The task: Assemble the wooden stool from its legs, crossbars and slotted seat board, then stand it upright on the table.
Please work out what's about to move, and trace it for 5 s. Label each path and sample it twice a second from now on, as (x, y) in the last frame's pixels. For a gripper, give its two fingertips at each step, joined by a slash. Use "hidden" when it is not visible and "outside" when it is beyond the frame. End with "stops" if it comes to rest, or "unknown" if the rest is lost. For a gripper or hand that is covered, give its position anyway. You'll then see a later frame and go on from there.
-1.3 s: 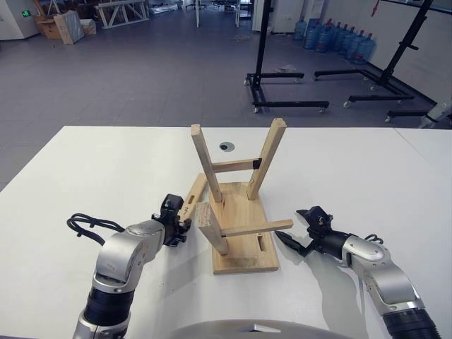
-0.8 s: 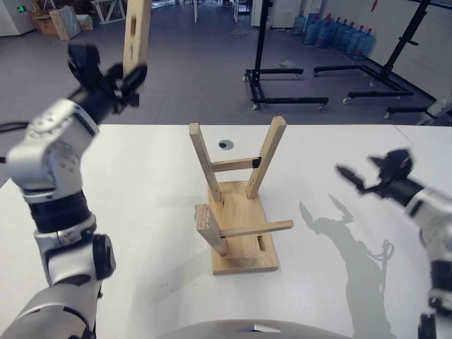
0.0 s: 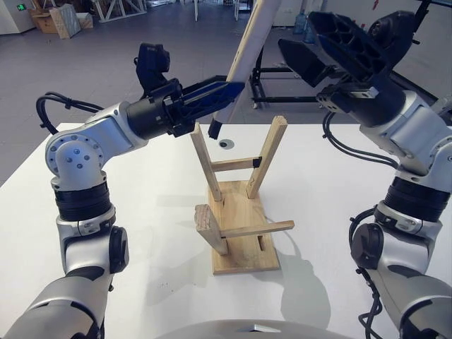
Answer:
wooden stool leg: (244, 61) (255, 66) (266, 71) (277, 76) (303, 116) (330, 156) (337, 188) (316, 206) (303, 214) (295, 215) (290, 216)
wooden stool frame with seat: (240, 206) (240, 206) (240, 206) (240, 206) (240, 206) (240, 206) (240, 206) (239, 206) (234, 205) (228, 203) (223, 201)
left gripper: (230, 78)/(245, 85) (235, 87)/(250, 96) (240, 97)/(256, 108) (246, 107)/(261, 119) (213, 95)/(225, 103) (181, 83)/(189, 86) (165, 82)/(170, 83) (173, 93)/(179, 94) (181, 95)/(187, 95) (187, 94)/(192, 94) (191, 93)/(196, 93)
right gripper: (309, 14)/(279, 40) (301, 9)/(276, 31) (293, 5)/(274, 22) (285, 0)/(271, 13) (303, 62)/(294, 67) (322, 123)/(316, 121) (323, 173)/(321, 163) (300, 199)/(301, 182) (285, 210)/(287, 192) (276, 214)/(278, 195) (268, 217)/(270, 197)

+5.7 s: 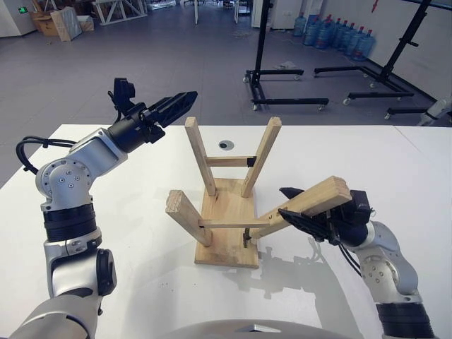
wooden stool leg: (299, 208) (294, 215) (295, 215) (290, 216) (270, 201) (249, 187) (234, 172) (230, 171) (231, 173) (228, 171) (227, 170)
wooden stool frame with seat: (225, 201) (225, 201) (225, 201) (225, 201) (221, 185) (218, 170) (215, 157) stops
left gripper: (192, 93)/(198, 93) (193, 93)/(198, 93) (193, 96)/(198, 96) (196, 98)/(201, 98) (194, 92)/(208, 107) (192, 85)/(215, 116) (189, 93)/(217, 133) (201, 100)/(222, 141) stops
right gripper: (278, 209)/(280, 189) (271, 218)/(272, 198) (273, 218)/(273, 198) (268, 222)/(268, 200) (249, 205)/(252, 185) (230, 188)/(236, 171) (215, 170)/(225, 156) (210, 167)/(220, 153) (213, 169)/(223, 155) (210, 166)/(221, 153) (208, 166)/(219, 153)

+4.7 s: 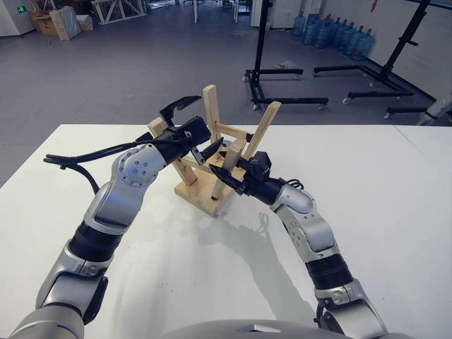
wooden stool leg: (227, 169) (227, 170) (226, 170) (225, 170) (224, 171) (221, 171) (221, 174) (221, 174) (220, 176) (222, 177) (226, 183)
wooden stool frame with seat: (213, 157) (212, 157) (211, 157) (211, 158) (211, 158) (209, 159) (209, 158) (207, 159) (205, 160) (203, 162) (201, 168)
left gripper: (202, 97)/(224, 137) (202, 97)/(224, 137) (197, 104)/(217, 143) (192, 111)/(208, 149) (196, 110)/(211, 148) (194, 117)/(209, 152) (197, 121)/(211, 155) (186, 86)/(208, 127) (192, 107)/(209, 143) (118, 49)/(140, 64) (90, 55)/(119, 62)
right gripper: (209, 165)/(220, 152) (208, 166)/(218, 153) (207, 167)/(217, 154) (206, 167)/(216, 154) (204, 167)/(215, 155) (202, 169)/(212, 156) (203, 171)/(213, 158) (203, 170)/(213, 158) (202, 170)/(212, 159) (203, 173)/(212, 161) (207, 182)/(215, 168)

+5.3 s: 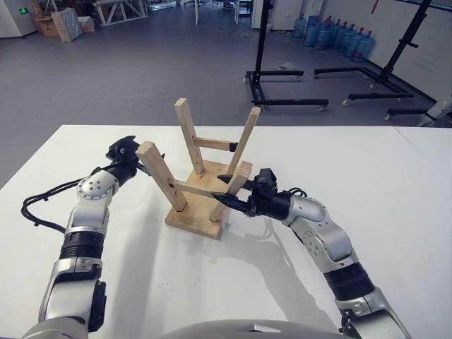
wooden stool leg: (231, 191) (221, 196) (214, 193) (214, 188) (215, 190) (214, 191) (222, 190) (196, 229) (194, 216) (199, 203) (204, 194)
wooden stool frame with seat: (199, 177) (189, 180) (183, 178) (180, 176) (181, 176) (179, 177) (186, 178) (217, 199) (229, 192) (237, 184) (246, 179)
left gripper: (135, 136)/(165, 154) (143, 126)/(176, 145) (134, 127)/(168, 146) (135, 131)/(168, 151) (133, 132)/(165, 151) (75, 125)/(101, 148) (121, 149)/(144, 177) (157, 139)/(179, 161) (177, 126)/(198, 143) (169, 79)/(188, 101) (154, 22)/(172, 51)
right gripper: (210, 193)/(217, 177) (201, 200)/(207, 182) (193, 198)/(199, 180) (190, 199)/(198, 183) (205, 219)/(217, 196) (286, 179)/(308, 165) (247, 175)/(265, 160) (183, 204)/(201, 177) (202, 157)/(231, 142) (267, 130)/(294, 114) (339, 113)/(359, 92)

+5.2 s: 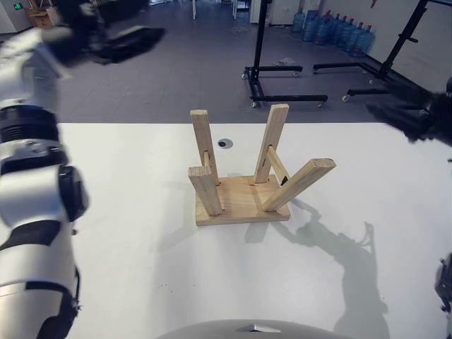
wooden stool leg: (206, 191) (207, 191) (208, 190) (207, 188) (206, 178) (208, 184) stops
wooden stool frame with seat: (249, 177) (251, 177) (251, 178) (251, 180) (254, 191) (255, 210) (254, 215) stops
left gripper: (148, 0)/(166, 31) (165, 182)/(167, 221) (198, 159)/(211, 193) (206, 164)/(220, 186) (203, 147)/(213, 153) (205, 148)/(212, 149) (201, 149)/(208, 145) (163, 115)/(170, 112) (153, 124)/(160, 132) (176, 175)/(182, 200) (198, 226)/(205, 267)
right gripper: (367, 107)/(385, 83) (337, 215)/(342, 189) (299, 187)/(304, 159) (287, 175)/(293, 159) (287, 149)/(296, 146) (277, 149)/(284, 151) (275, 142)/(281, 147) (324, 116)/(325, 124) (339, 140)/(340, 138) (312, 201)/(318, 183) (285, 262)/(297, 227)

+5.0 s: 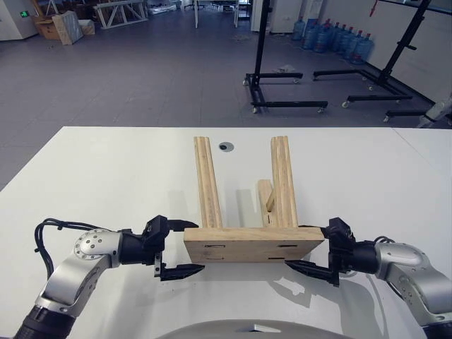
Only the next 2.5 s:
wooden stool leg: (208, 184) (207, 161) (206, 138) hidden hidden hidden
wooden stool frame with seat: (253, 213) (250, 191) (246, 169) (243, 160) (240, 151) (237, 141)
left gripper: (198, 226)/(205, 267) (198, 195)/(206, 219) (197, 165)/(206, 171) (196, 152)/(205, 151) (195, 140)/(203, 130) (194, 127)/(201, 110)
right gripper: (285, 262)/(297, 227) (286, 217)/(297, 199) (287, 172)/(297, 170) (284, 148)/(292, 155) (280, 125)/(288, 139) (277, 102)/(284, 124)

